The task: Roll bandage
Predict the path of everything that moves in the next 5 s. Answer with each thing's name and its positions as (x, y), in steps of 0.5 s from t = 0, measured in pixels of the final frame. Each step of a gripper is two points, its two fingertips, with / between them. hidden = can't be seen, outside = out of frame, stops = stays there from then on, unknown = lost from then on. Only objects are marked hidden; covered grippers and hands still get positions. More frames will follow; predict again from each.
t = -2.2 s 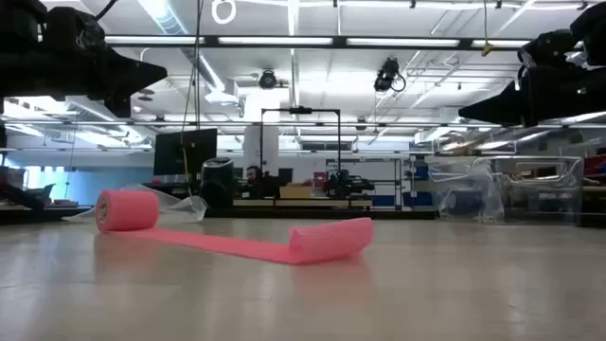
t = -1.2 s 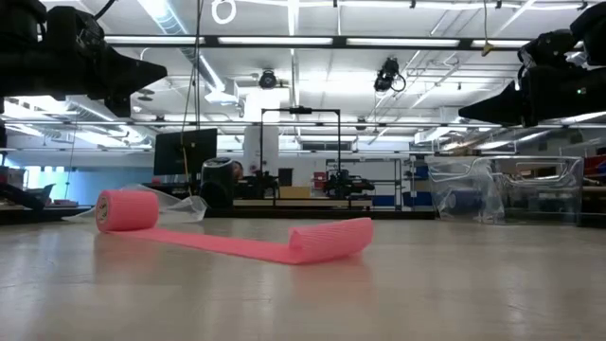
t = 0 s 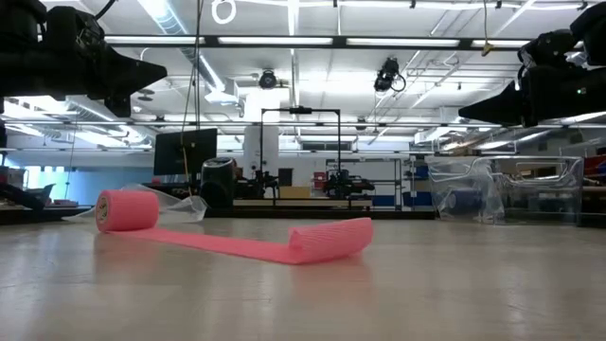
pink bandage roll: (235, 237) (235, 237) (235, 237) (235, 237) (235, 237) (235, 237) (235, 237) (237, 236) (267, 224) (348, 198) (418, 221)
robot's left gripper: (166, 73)/(166, 73) (166, 73)/(166, 72) (166, 55)/(166, 54) (193, 76)/(190, 68) (244, 76)/(241, 67) (304, 156)/(306, 152) (307, 223)/(308, 223) (312, 227)/(312, 227) (372, 155)/(372, 155) (430, 21)/(430, 21) (516, 16)/(517, 16)

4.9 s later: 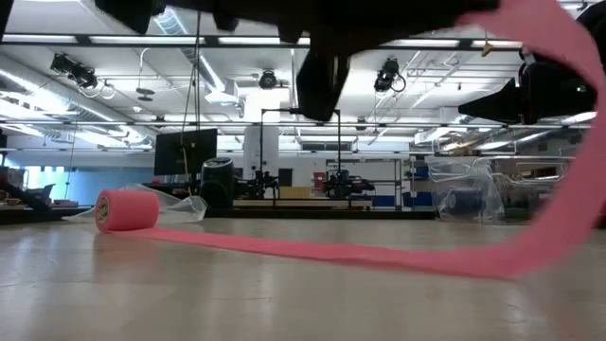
pink bandage roll: (431, 213) (365, 252) (353, 252) stops
robot's left gripper: outside outside outside outside outside outside outside (592, 135)/outside (551, 191)/(600, 182) (576, 188)/outside (573, 1)/outside
robot's right gripper: (458, 111)/(458, 111) (458, 111)/(458, 111) (458, 111)/(458, 111) (458, 111)/(458, 111) (458, 110)/(458, 111) (457, 97)/(457, 97) (458, 77)/(458, 78) (467, 82)/(465, 85) (510, 123)/(503, 133) outside/(518, 16) outside

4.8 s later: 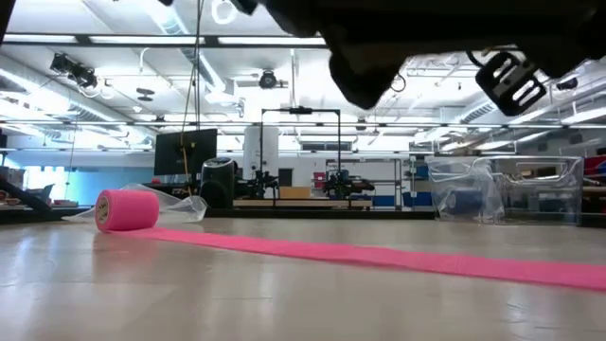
robot's left gripper: outside (527, 67)/(528, 65) (528, 68)/(530, 65) (528, 69)/(529, 66) (528, 70)/(529, 67) (529, 69)/(530, 66) (533, 63)/(535, 60) (537, 57)/(539, 54) (543, 49)/(545, 46) (532, 86)/(533, 84) (490, 236)/(491, 236)
robot's right gripper: outside/(532, 9) outside outside outside outside outside outside outside outside outside outside

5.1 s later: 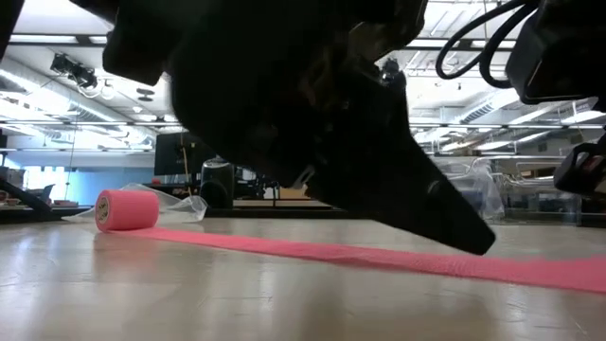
robot's left gripper: (489, 241)/(490, 241) (452, 271)/(453, 272) (445, 274)/(445, 275) (443, 274)/(444, 275) (443, 276)/(443, 276) (444, 275)/(445, 275) (456, 267)/(457, 267) (495, 237)/(497, 237) (477, 206)/(478, 206) outside outside
robot's right gripper: outside outside outside outside outside outside outside outside outside outside/(572, 100) (454, 33)/(449, 39)

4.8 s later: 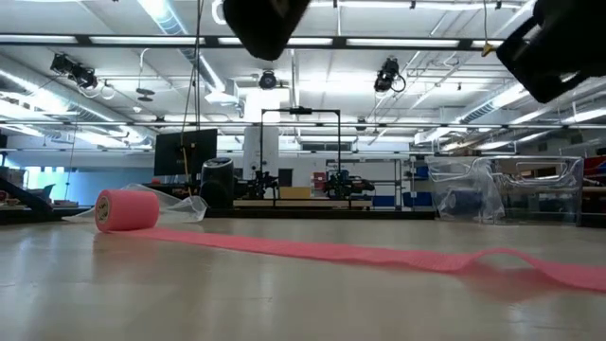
pink bandage roll: (347, 251) (347, 251) (347, 251) (347, 251) (347, 251) (348, 251) (350, 252) (352, 252) (356, 253) (331, 244) (323, 222)
robot's left gripper: outside outside (155, 69)/(155, 68) (115, 128)/(115, 128) (75, 154)/(76, 154) (99, 199)/(114, 180) (119, 199)/(134, 178) (129, 207)/(144, 188) (142, 201)/(144, 200) (177, 155)/(178, 155) (216, 88)/(217, 88)
robot's right gripper: (533, 50)/(516, 65) (405, 45)/(404, 46) (375, 50)/(372, 56) (376, 70)/(375, 74) (386, 63)/(383, 67) (383, 61)/(381, 66) (383, 61)/(381, 65) (377, 56)/(375, 60) (381, 53)/(378, 59) outside/(377, 8) outside

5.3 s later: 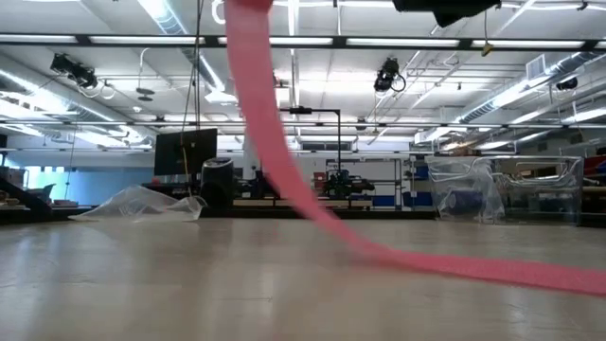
pink bandage roll: (317, 208) (344, 164) (271, 183) (258, 178) (258, 143) (242, 78) (211, 46) (202, 31) (210, 20) (221, 9) (227, 2)
robot's left gripper: outside outside outside outside outside (192, 7)/(192, 7) (181, 36)/(181, 36) (177, 34)/(177, 34) (184, 50)/(183, 50) outside outside
robot's right gripper: outside (515, 6)/(466, 30) (544, 187)/(490, 180) (480, 273)/(452, 260) (441, 106)/(440, 106) outside outside outside outside outside outside

